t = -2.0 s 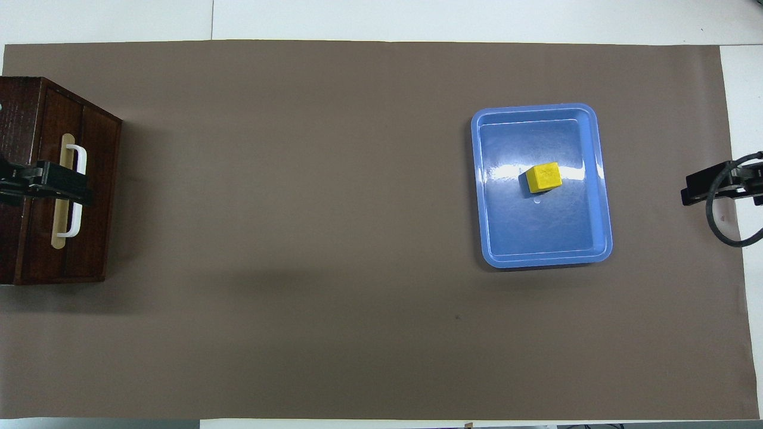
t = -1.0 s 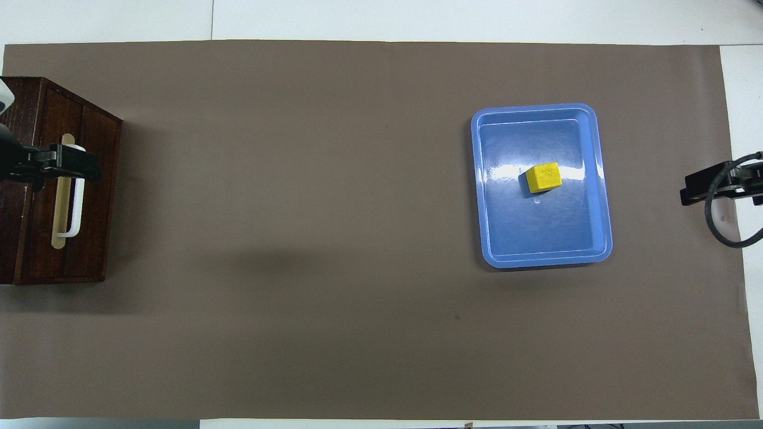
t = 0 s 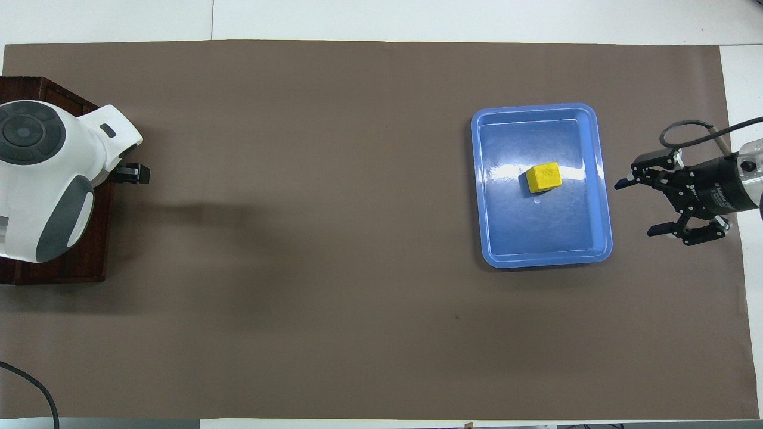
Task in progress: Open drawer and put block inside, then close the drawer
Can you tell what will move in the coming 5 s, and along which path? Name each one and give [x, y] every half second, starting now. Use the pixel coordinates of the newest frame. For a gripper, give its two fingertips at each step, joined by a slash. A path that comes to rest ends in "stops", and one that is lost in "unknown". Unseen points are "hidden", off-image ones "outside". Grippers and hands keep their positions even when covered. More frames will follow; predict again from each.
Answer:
yellow block: [544, 178] [544, 178] [544, 178] [544, 178] [544, 178] [544, 178] [544, 178] [543, 178] [518, 163] [440, 154] [356, 167]
wooden drawer with white handle: [52, 186] [53, 186] [66, 183] [77, 183] [85, 182] stops
robot's left gripper: [131, 176]/[74, 171] [124, 182]/[68, 177] [169, 178]/[118, 175] [190, 179]/[140, 174] [198, 174]/[148, 168] [182, 150]/[126, 152] [174, 158]/[112, 180] [217, 172]/[167, 212] [225, 167]/[203, 222] [265, 177]/[259, 235] [291, 173]/[292, 226]
robot's right gripper: [645, 228]/[616, 185] [602, 221]/[583, 178] [579, 200]/[563, 159] [572, 198]/[556, 158] [564, 201]/[549, 162] [559, 199]/[544, 160] [554, 195]/[543, 166] [550, 190]/[542, 167] [535, 168]/[527, 144] [444, 166]/[435, 139] [366, 181]/[360, 152]

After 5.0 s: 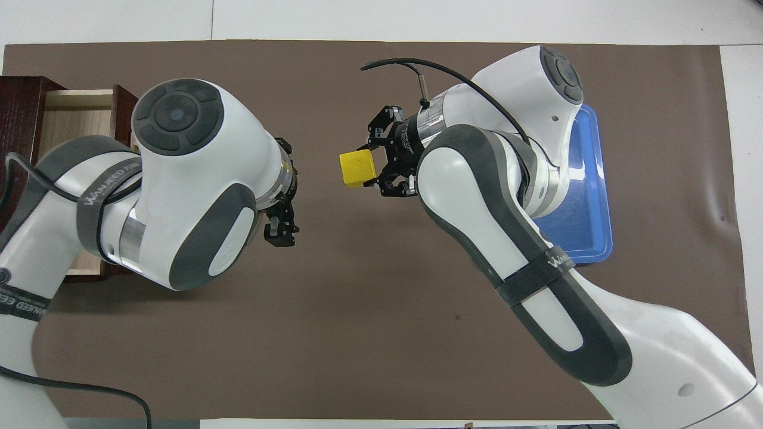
yellow block: [356, 167] [348, 170] [349, 169] [349, 169] [350, 171] [351, 172] [320, 172] [151, 160] [73, 172] [77, 193] [83, 201]
robot's left gripper: [291, 173]/[292, 226] [313, 156]/[323, 207] [327, 149]/[339, 200] [339, 157]/[349, 206] [339, 161]/[346, 190] [341, 160]/[347, 189] [320, 164]/[325, 193] [135, 140]/[135, 174] [62, 156]/[58, 188] [70, 177]/[67, 206] [74, 171]/[69, 217]
robot's right gripper: [366, 181]/[360, 152] [357, 184]/[352, 155] [357, 184]/[353, 155] [357, 184]/[353, 155] [359, 187]/[354, 158] [360, 186]/[355, 157] [378, 189]/[371, 138] [418, 173]/[412, 120] [518, 174]/[493, 123] [602, 178]/[555, 148] [694, 171]/[632, 167]

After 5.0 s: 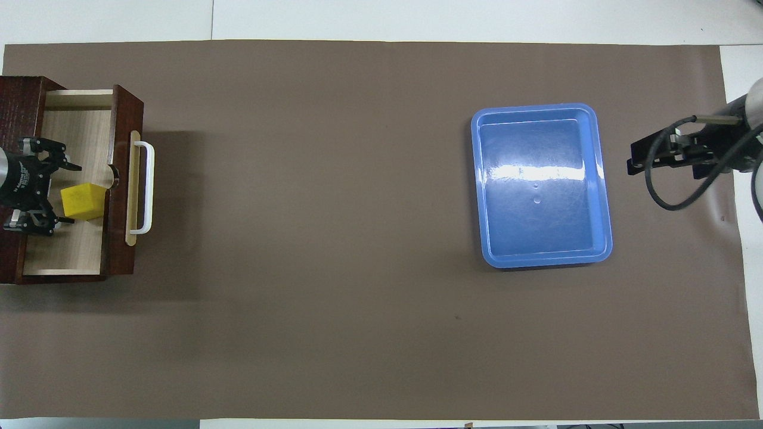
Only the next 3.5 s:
yellow block: [83, 201] [83, 201] [44, 203] hidden hidden hidden hidden hidden
wooden drawer with white handle: [86, 182] [86, 182] [73, 186] [55, 186] stops
robot's left gripper: [74, 171]/[69, 217] [163, 155]/[154, 204] [108, 162]/[100, 210] [69, 160]/[60, 209] [70, 158]/[55, 206] [97, 182]/[46, 221] [116, 209]/[54, 226] [121, 194]/[60, 201]
robot's right gripper: [694, 171]/[632, 167] [749, 186]/[684, 197] [740, 186]/[676, 197] stops

